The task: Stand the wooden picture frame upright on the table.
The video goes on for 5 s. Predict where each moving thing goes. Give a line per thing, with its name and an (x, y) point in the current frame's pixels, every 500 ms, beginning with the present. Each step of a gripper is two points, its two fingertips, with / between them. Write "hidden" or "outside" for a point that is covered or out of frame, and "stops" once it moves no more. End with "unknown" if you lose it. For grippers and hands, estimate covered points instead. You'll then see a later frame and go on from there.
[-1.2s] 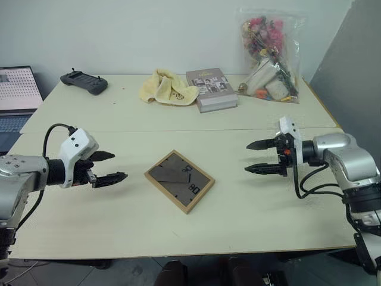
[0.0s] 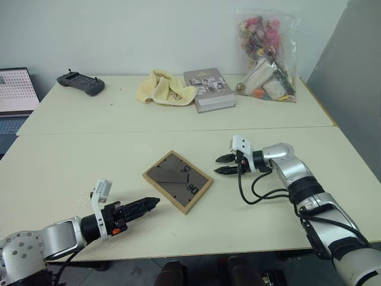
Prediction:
wooden picture frame: (178, 181) (174, 183) (172, 179) (177, 156) (182, 140) (188, 133) (195, 127) (194, 144) (195, 157) (198, 158) (205, 142)
left gripper: (156, 204)/(160, 200) (168, 202)/(171, 196) (177, 195)/(178, 188) (181, 175)/(183, 169) (185, 161)/(187, 155) (189, 157)/(190, 151) (193, 153)/(194, 147) (191, 168)/(193, 163) (191, 180)/(193, 175) (192, 179)/(195, 174) (182, 165)/(192, 163)
right gripper: (215, 160)/(214, 171) (204, 175)/(203, 180) (197, 178)/(196, 180) (203, 145)/(203, 147) (205, 124)/(204, 130) (200, 121)/(198, 137) (194, 117)/(192, 144) (206, 125)/(206, 151) (212, 130)/(214, 154) (206, 135)/(213, 151) (211, 135)/(213, 143)

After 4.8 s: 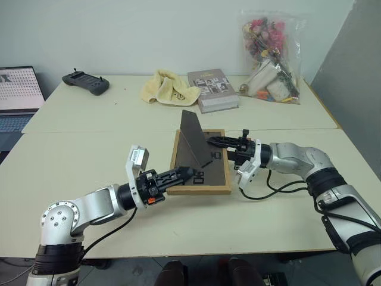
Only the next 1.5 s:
wooden picture frame: (200, 160) (213, 114) (205, 129) (210, 127)
left gripper: (192, 178)/(195, 171) (168, 146)/(187, 151) (168, 156)/(190, 169) (161, 150)/(182, 162)
right gripper: (207, 141)/(214, 150) (217, 126)/(213, 133) (208, 142)/(202, 146) (226, 144)/(214, 154)

